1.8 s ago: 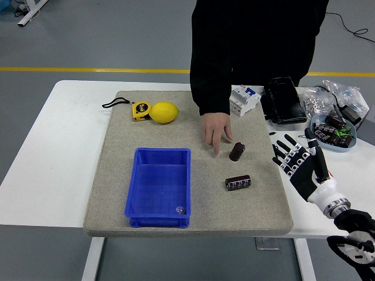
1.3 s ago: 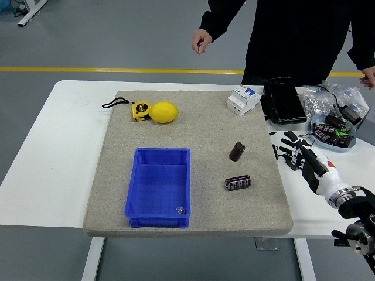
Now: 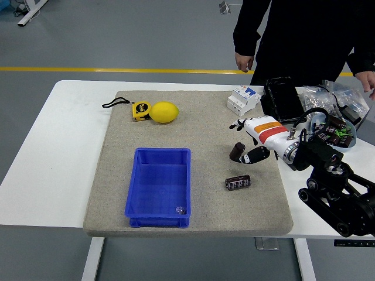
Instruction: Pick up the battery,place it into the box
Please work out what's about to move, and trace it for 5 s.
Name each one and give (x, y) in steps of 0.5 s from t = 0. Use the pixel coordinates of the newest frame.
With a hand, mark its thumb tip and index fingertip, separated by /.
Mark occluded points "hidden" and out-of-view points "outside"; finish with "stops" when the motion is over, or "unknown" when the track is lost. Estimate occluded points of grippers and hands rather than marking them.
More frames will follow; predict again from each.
five-fingered robot hand: (240, 159)/(230, 128) (239, 161)/(234, 132) (238, 162)/(236, 136) (235, 165)/(233, 140) (236, 166)/(234, 143) (238, 164)/(237, 145) (239, 162)/(238, 146) (240, 160)/(239, 146) (241, 160)/(240, 145) (240, 161)/(238, 145) (238, 161)/(236, 143)
human hand on the left: (250, 69)/(247, 72) (252, 70)/(248, 73) (253, 70)/(249, 73) (253, 70)/(249, 74) (254, 70)/(251, 74) (251, 62)/(249, 65) (240, 59)/(238, 61) (231, 56)/(229, 58) (230, 53)/(228, 56) stops
human hand on the right: (366, 90)/(371, 99) (364, 90)/(368, 98) (359, 90)/(365, 98) (349, 85)/(357, 94) (340, 83)/(348, 88) (361, 90)/(366, 98) (343, 90)/(362, 101) (326, 90)/(356, 101) (326, 91)/(356, 101) (329, 91)/(357, 102) (341, 92)/(361, 103)

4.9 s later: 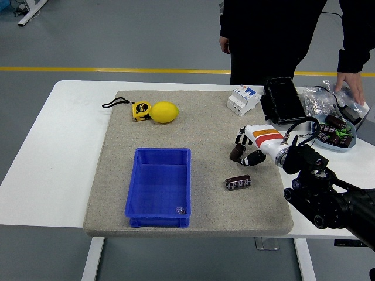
human hand on the left: (230, 52)/(229, 54) (236, 52)/(234, 54) (256, 49)/(254, 51) (267, 51)/(264, 53) (261, 58)/(259, 61) (243, 63)/(241, 66) (215, 59)/(213, 62) (217, 57)/(216, 59) (217, 58)/(215, 61) (212, 61)/(211, 64) (213, 61)/(212, 64)
human hand on the right: (336, 91)/(358, 102) (361, 97)/(373, 103) (361, 102)/(367, 109) (363, 102)/(367, 108) (363, 102)/(367, 107) (352, 99)/(358, 103) (301, 81)/(304, 85) (284, 68)/(285, 76) (283, 69)/(284, 76) (285, 69)/(286, 76) (287, 69)/(288, 76)

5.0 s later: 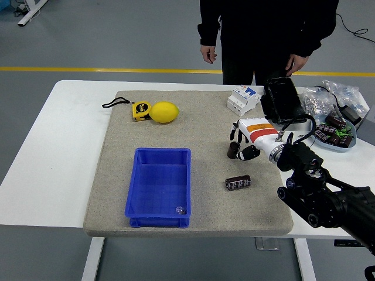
five-fingered robot hand: (237, 155)/(231, 139) (239, 156)/(233, 141) (236, 158)/(231, 144) (235, 157)/(232, 143) (236, 158)/(232, 142) (237, 158)/(233, 143) (238, 157)/(234, 143) (239, 159)/(235, 146) (239, 159)/(234, 147) (239, 154)/(233, 144) (234, 149)/(228, 139)
human hand on the left: (213, 61)/(212, 64) (210, 60)/(209, 63) (211, 61)/(210, 64) (211, 62)/(210, 65) (213, 60)/(212, 63) outside outside outside (212, 53)/(207, 58) (204, 58)/(202, 61) (209, 63)/(207, 66)

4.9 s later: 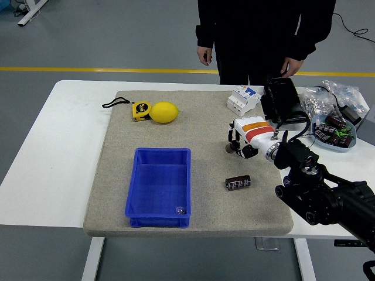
small dark cylindrical battery: (233, 146) (220, 137) (188, 136) (166, 156) (160, 166) (144, 176) stops
five-fingered robot hand: (237, 151)/(230, 141) (225, 142)/(218, 131) (193, 140)/(185, 130) (174, 161)/(161, 150) (170, 169)/(159, 151) (175, 174)/(160, 136) (203, 179)/(190, 148) (223, 190)/(212, 162) (233, 196)/(227, 173) (231, 194)/(229, 174) (230, 191)/(228, 175)
human hand on the right: (282, 73)/(284, 77) (286, 71)/(287, 77) (284, 73)/(286, 77) (281, 73)/(284, 78) (282, 73)/(284, 78) (284, 72)/(285, 77) (284, 72)/(286, 77) (285, 72)/(286, 77) (287, 71)/(287, 77) (287, 73)/(289, 77) (290, 73)/(290, 78)

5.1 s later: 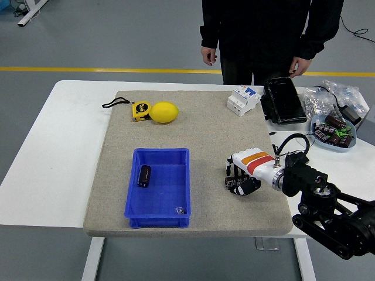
large dark battery with white print: (237, 182) (237, 182) (238, 183) (238, 183) (237, 183) (236, 182) (238, 179) (238, 175) (230, 168) (208, 158) (178, 157)
five-fingered robot hand: (230, 190)/(228, 176) (230, 190)/(230, 177) (230, 191)/(232, 178) (230, 191)/(234, 178) (229, 191)/(234, 178) (229, 190)/(235, 177) (230, 187)/(237, 174) (229, 183)/(237, 170) (218, 176)/(227, 163) (198, 167)/(206, 153) (173, 167)/(177, 151)
human hand on the left: (213, 63)/(211, 66) (212, 63)/(210, 66) (211, 64)/(209, 67) (211, 64)/(209, 67) (212, 65)/(210, 68) (230, 71)/(225, 75) (257, 81)/(249, 87) (259, 82)/(255, 89) (261, 80)/(256, 87) (258, 73)/(253, 79) (247, 64)/(243, 68)
human hand on the right: (290, 73)/(291, 78) (289, 71)/(289, 77) (287, 73)/(289, 78) (287, 73)/(289, 78) (288, 73)/(290, 78) (298, 76)/(298, 81) (322, 81)/(324, 86) (338, 83)/(344, 88) (338, 83)/(344, 88) (338, 84)/(345, 88) outside

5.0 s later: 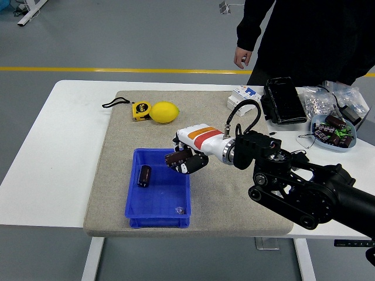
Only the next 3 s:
small dark cylindrical battery: (144, 176) (144, 176) (144, 176) (144, 176) (144, 176) hidden (162, 185)
large dark battery with white print: (178, 157) (163, 177) (149, 206) (149, 206) (155, 194) (153, 204) (154, 202)
five-fingered robot hand: (173, 167)/(177, 151) (174, 160)/(175, 144) (181, 146)/(182, 130) (198, 117)/(202, 92) (246, 93)/(246, 80) (306, 78)/(285, 85) (325, 87)/(297, 93)
human hand on the left: (247, 64)/(243, 68) (252, 66)/(248, 69) (253, 65)/(249, 69) (219, 70)/(214, 74) (161, 113)/(150, 119) (156, 180)/(143, 190) (166, 183)/(175, 190)
human hand on the right: outside outside outside outside (297, 78)/(299, 81) (271, 58)/(272, 61) (266, 58)/(267, 60)

